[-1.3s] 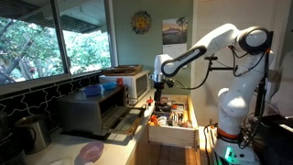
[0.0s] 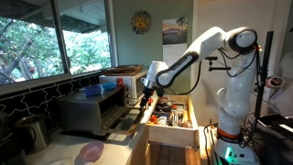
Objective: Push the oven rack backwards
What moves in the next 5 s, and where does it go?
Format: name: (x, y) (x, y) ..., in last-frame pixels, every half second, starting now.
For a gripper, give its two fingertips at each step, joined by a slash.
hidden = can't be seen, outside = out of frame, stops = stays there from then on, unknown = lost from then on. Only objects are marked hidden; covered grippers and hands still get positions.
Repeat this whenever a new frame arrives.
wire oven rack: (116, 117) (114, 117) (113, 117) (111, 117) (111, 117) (111, 117) (111, 117) (111, 117) (110, 116) stops
gripper: (144, 106)/(141, 111) (138, 106)/(134, 111) (130, 105)/(125, 110) (119, 103)/(114, 108) (122, 99)/(118, 103) (141, 100)/(138, 103) (139, 103)/(136, 107) (133, 105)/(130, 110) (125, 105)/(122, 110) (118, 104)/(115, 109) (119, 105)/(117, 110)

